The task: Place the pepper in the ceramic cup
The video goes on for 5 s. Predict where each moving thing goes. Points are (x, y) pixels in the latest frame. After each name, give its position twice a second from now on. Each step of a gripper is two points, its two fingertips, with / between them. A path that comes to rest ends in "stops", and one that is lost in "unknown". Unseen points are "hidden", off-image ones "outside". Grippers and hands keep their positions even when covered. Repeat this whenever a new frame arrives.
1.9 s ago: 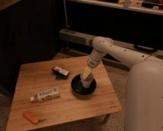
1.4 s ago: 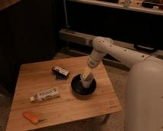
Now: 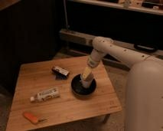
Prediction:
robot's right gripper: (83, 78)/(88, 68) (83, 78)/(88, 68) (74, 79)/(79, 66) (62, 90)/(66, 72) (62, 90)/(66, 72) (61, 90)/(65, 73) (57, 93)/(58, 77) (46, 104)/(46, 87) (42, 113)/(41, 96) (34, 128)/(36, 105) (37, 122)/(42, 100)

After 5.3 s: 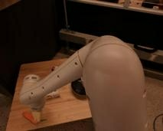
robot's right gripper: (37, 120)/(42, 98) (32, 122)/(37, 102) (31, 125)/(34, 104) (31, 128)/(33, 107) (32, 129)/(34, 108) (32, 129)/(34, 109) (32, 129)/(34, 109) (31, 129)/(33, 110) outside/(33, 110) (32, 129)/(34, 113) (33, 125)/(33, 119)

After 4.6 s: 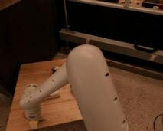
orange pepper: (32, 117) (30, 120) (28, 120) (26, 105) (34, 92) (42, 80) (50, 67) (63, 63) (75, 62) (79, 63) (82, 63)
robot's right gripper: (32, 129)/(34, 114) (33, 124)/(33, 119) (32, 123)/(33, 118) (31, 109)/(32, 104) (41, 87)/(41, 83) (46, 77)/(48, 72) (55, 70)/(57, 66) (67, 68)/(69, 64) (79, 67)/(81, 63) (82, 67)/(84, 64) (86, 68)/(88, 64)

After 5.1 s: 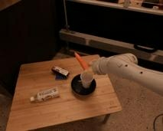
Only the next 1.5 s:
orange pepper: (83, 63) (84, 65) (88, 68) (87, 69)
robot's right gripper: (86, 67)/(88, 64) (88, 70)/(90, 66) (93, 72)/(95, 69) (88, 72)/(90, 69)

